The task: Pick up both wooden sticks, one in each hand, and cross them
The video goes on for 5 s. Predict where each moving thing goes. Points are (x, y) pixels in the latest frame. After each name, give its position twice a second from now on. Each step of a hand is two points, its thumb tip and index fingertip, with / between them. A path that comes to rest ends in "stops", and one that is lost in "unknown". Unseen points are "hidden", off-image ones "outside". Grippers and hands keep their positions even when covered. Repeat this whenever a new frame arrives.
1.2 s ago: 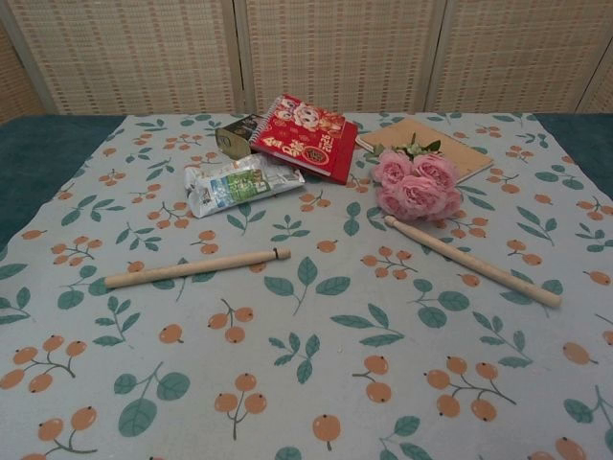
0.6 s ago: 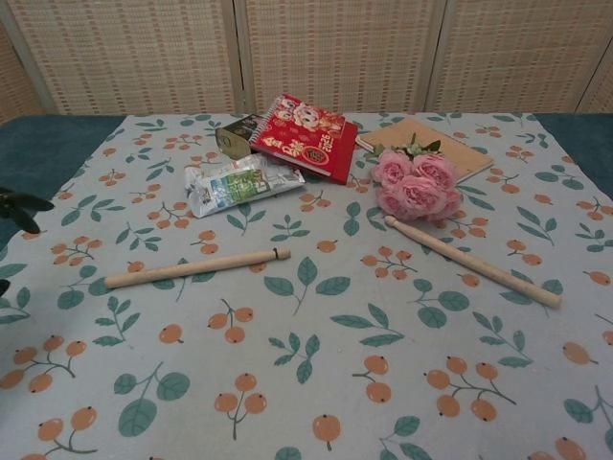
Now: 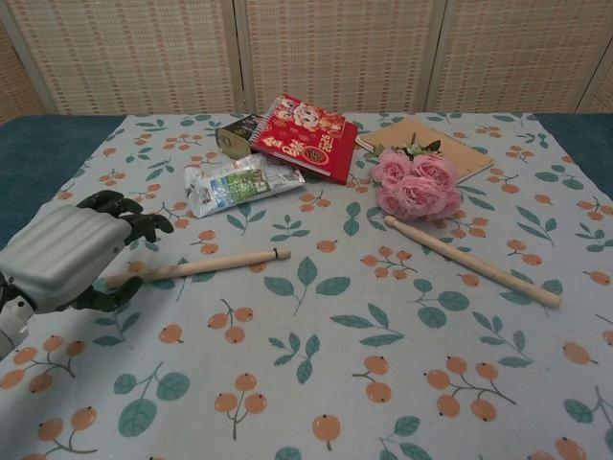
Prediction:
wooden drumstick with black band: (196, 268) (196, 268) (196, 264) (193, 251) (167, 231) (150, 222) (145, 219) (142, 217) (139, 217) (134, 208) (159, 189)
plain wooden drumstick: (474, 263) (474, 263) (474, 263) (474, 263) (474, 263) (474, 263) (474, 263) (470, 267) (475, 270) (476, 253) (426, 222)
left robot hand: (140, 280)/(171, 230) (142, 286)/(160, 260) (142, 282)/(152, 264) (137, 270)/(147, 253) (105, 252)/(117, 234) (89, 244)/(100, 226) (84, 242)/(96, 223) (81, 240)/(93, 221) (79, 239)/(90, 221) (75, 233)/(86, 214) (101, 222)/(110, 203)
right robot hand: outside outside outside outside (532, 288)/(506, 237) (523, 285)/(504, 243) (507, 291)/(494, 258) (500, 296)/(493, 272) (507, 297)/(502, 276) (507, 283)/(502, 260) (469, 262)/(463, 236)

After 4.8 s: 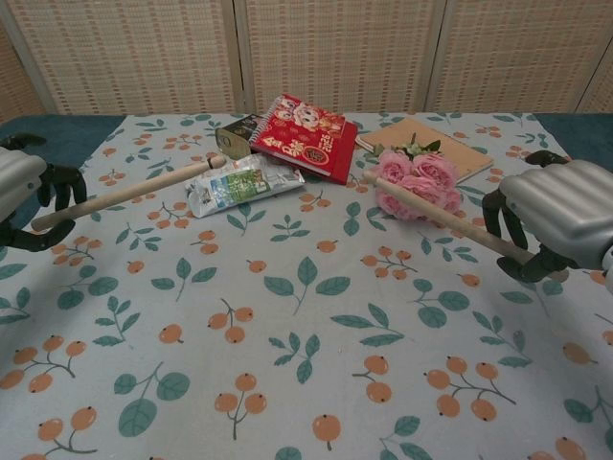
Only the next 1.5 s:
wooden drumstick with black band: (128, 194) (206, 183) (241, 189) (262, 193)
plain wooden drumstick: (466, 228) (366, 213) (363, 204) (362, 198)
left robot hand: (72, 223)/(80, 204) (146, 220)/(154, 200) (173, 223)/(184, 203) (190, 224)/(201, 204)
right robot hand: (500, 262)/(495, 238) (421, 264)/(415, 233) (412, 252)/(408, 223) (407, 244)/(403, 217)

